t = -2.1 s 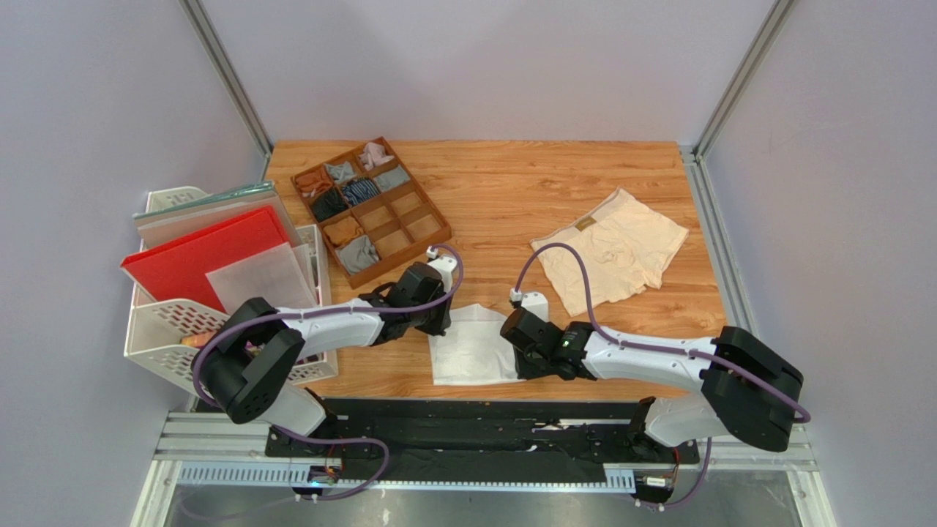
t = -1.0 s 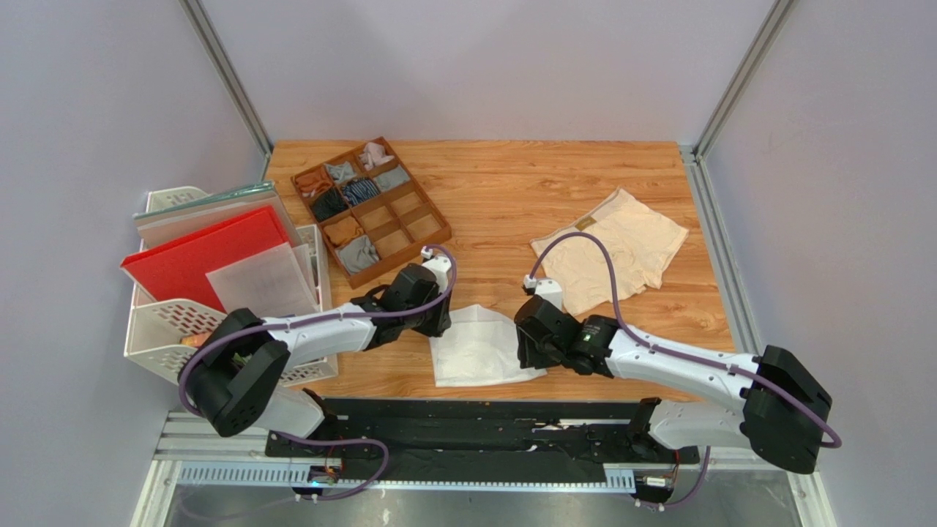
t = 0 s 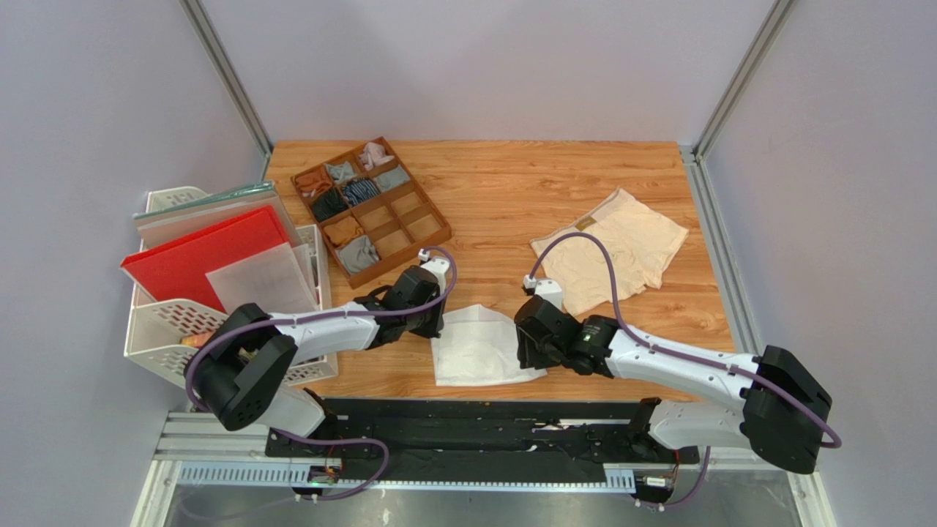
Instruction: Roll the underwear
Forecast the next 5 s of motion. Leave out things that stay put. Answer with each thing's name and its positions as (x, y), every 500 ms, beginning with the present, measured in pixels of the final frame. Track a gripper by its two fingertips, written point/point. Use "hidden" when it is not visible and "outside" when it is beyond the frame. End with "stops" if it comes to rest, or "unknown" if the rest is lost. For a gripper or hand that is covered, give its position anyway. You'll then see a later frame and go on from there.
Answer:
robot's left gripper: (442, 325)/(442, 325) (444, 324)/(444, 324) (446, 323)/(446, 323) (446, 322)/(447, 322) (448, 321)/(448, 321) (449, 317)/(449, 317) (450, 316)/(450, 316) (447, 319)/(451, 320) (451, 319)/(453, 319) (455, 320)/(456, 320) (461, 320)/(461, 320)

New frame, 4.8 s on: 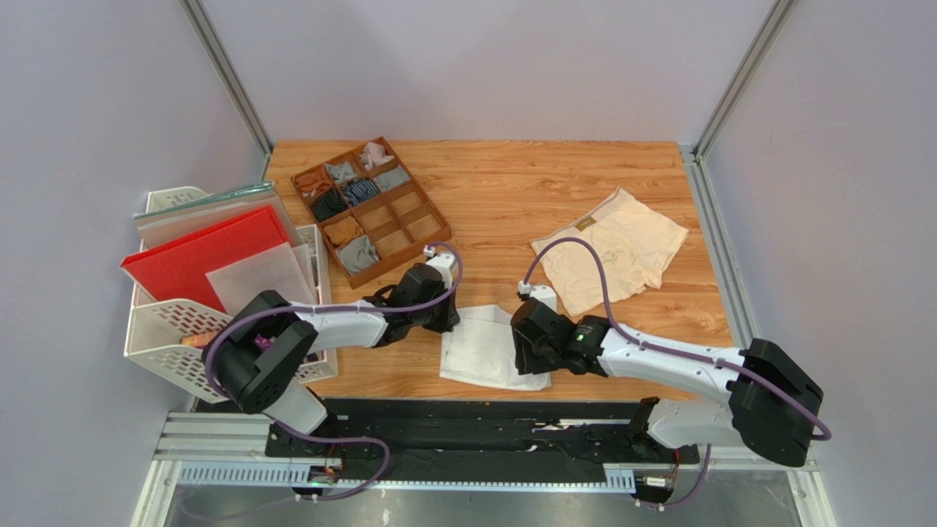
robot's left gripper: (459, 319)/(459, 319) (462, 317)/(462, 317) (459, 308)/(459, 308) (449, 305)/(449, 305) (442, 305)/(442, 305) (438, 307)/(438, 307) stops
robot's right gripper: (518, 365)/(533, 362) (518, 365)/(533, 362) (517, 362)/(533, 359) (508, 349)/(528, 345) (516, 338)/(535, 336) (496, 310)/(509, 307) (491, 307)/(502, 304) stops

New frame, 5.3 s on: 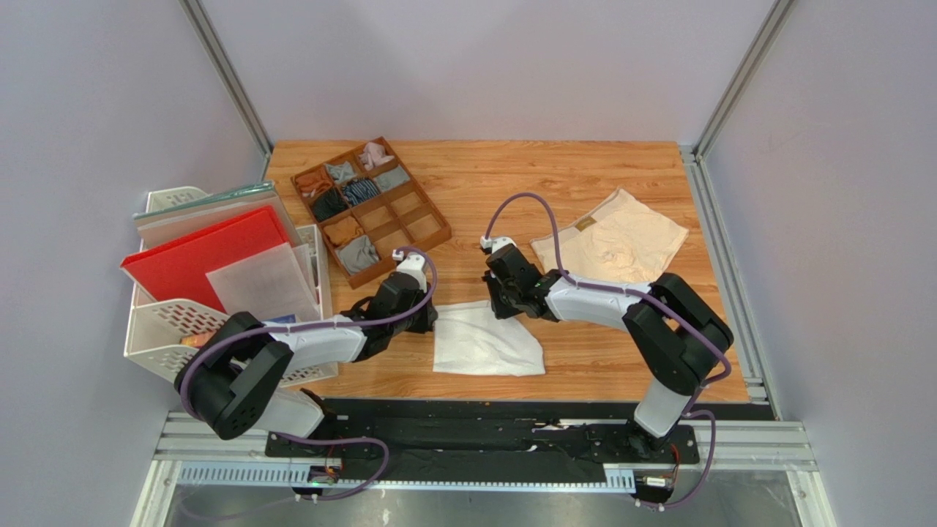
robot's left gripper: (436, 314)/(436, 314) (436, 312)/(436, 312) (437, 312)/(437, 312) (437, 312)/(437, 312) (436, 311)/(436, 311) (433, 308)/(433, 308) (431, 305)/(431, 305) (435, 301)/(435, 301) (436, 298)/(436, 298) (429, 293)/(443, 294) (425, 281)/(445, 283)
robot's right gripper: (495, 307)/(496, 307) (497, 298)/(497, 298) (498, 305)/(499, 305) (498, 305)/(498, 305) (498, 303)/(498, 303) (493, 293)/(493, 293) (491, 293)/(491, 293) (494, 291)/(494, 291) (495, 291)/(495, 291) (486, 287)/(497, 282) (506, 292)/(517, 289)

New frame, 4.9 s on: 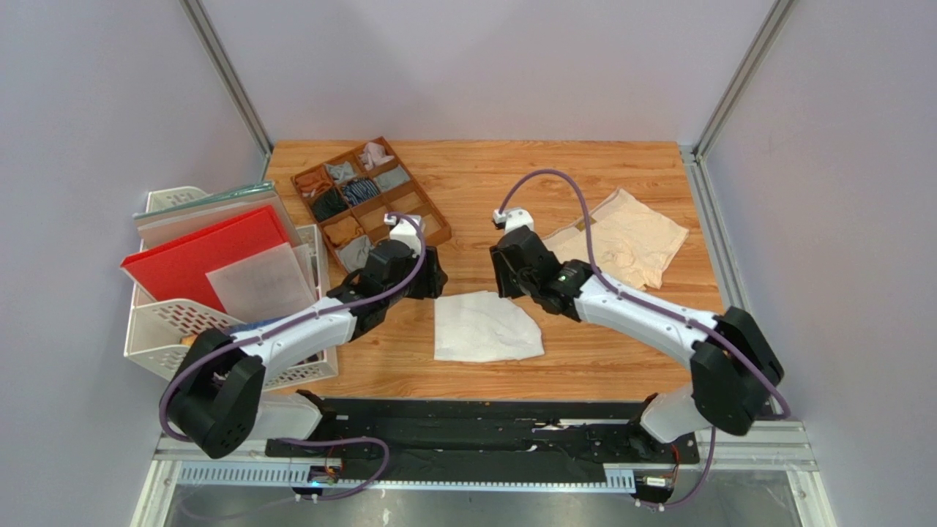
white underwear: (485, 328) (485, 328) (485, 328) (485, 328) (485, 328) (485, 328) (485, 328) (484, 328) (482, 323) (482, 308) (482, 311)
robot's left gripper: (426, 276)/(446, 278) (426, 294)/(450, 297) (430, 289)/(453, 293) (434, 291)/(453, 295) (439, 294)/(448, 296) (437, 297)/(445, 299) (440, 301)/(440, 301) (442, 298)/(442, 298) (445, 297)/(445, 297) (452, 282)/(452, 282) (447, 291)/(447, 291)
robot's right gripper: (500, 281)/(512, 277) (513, 333)/(521, 332) (511, 342)/(519, 340) (511, 344)/(519, 343) (511, 344)/(519, 343) (511, 344)/(518, 342) (507, 337)/(518, 335) (487, 336)/(496, 334) (481, 334)/(489, 332) (483, 316)/(492, 314) (497, 325)/(507, 324)

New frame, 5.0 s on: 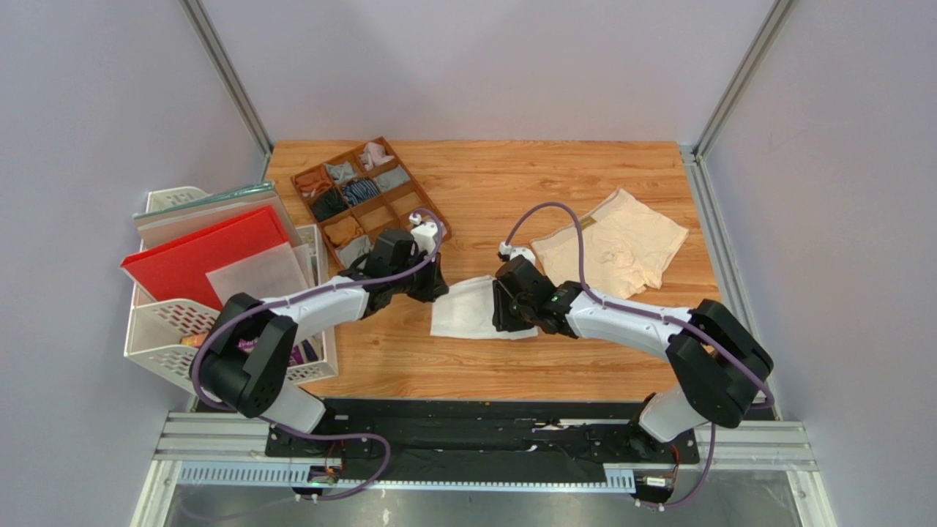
white underwear: (482, 310) (480, 315) (479, 318) (477, 319) (477, 322) (479, 324) (479, 327) (477, 328) (476, 329) stops
robot's left gripper: (447, 290)/(447, 290) (443, 303)/(443, 303) (445, 316)/(445, 316) (440, 330)/(440, 330) (439, 335)/(439, 335) (443, 342)/(443, 342) (445, 352)/(445, 352) (445, 360)/(445, 361) (444, 352)/(457, 361) (431, 339)/(448, 345) (426, 332)/(438, 335)
robot's right gripper: (495, 322)/(505, 321) (499, 328)/(508, 328) (495, 323)/(504, 323) (494, 321)/(503, 321) (501, 322)/(512, 321) (504, 321)/(517, 320) (509, 322)/(522, 322) (508, 319)/(520, 319) (500, 314)/(512, 314) (479, 327)/(488, 326) (476, 336)/(483, 335)

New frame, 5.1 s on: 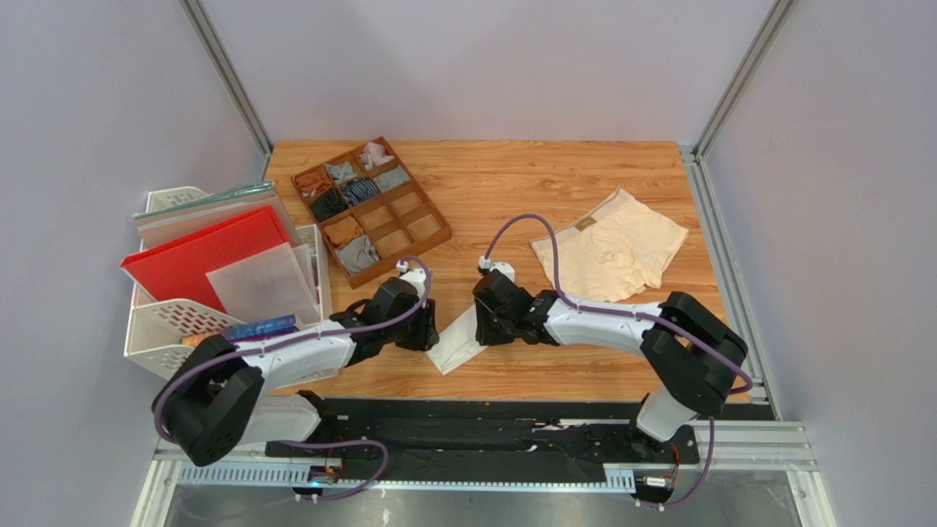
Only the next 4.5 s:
white underwear: (470, 332) (470, 332) (471, 333) (472, 334) (477, 337) (482, 338) (482, 338) (482, 339) (482, 340) (489, 343)
robot's left gripper: (426, 336)/(438, 338) (430, 337)/(439, 339) (434, 343)/(439, 344) (440, 352)/(440, 352) (451, 363)/(451, 363) (453, 362)/(453, 362) (454, 362)/(454, 362) (453, 363)/(453, 363) (451, 365)/(451, 365) (443, 365)/(458, 366)
robot's right gripper: (478, 338)/(485, 337) (482, 338)/(488, 337) (485, 335)/(491, 334) (484, 334)/(497, 331) (477, 363)/(493, 360) (478, 380)/(498, 379) (473, 381)/(492, 381) (469, 380)/(487, 380) (477, 380)/(477, 380) (495, 384)/(495, 384)

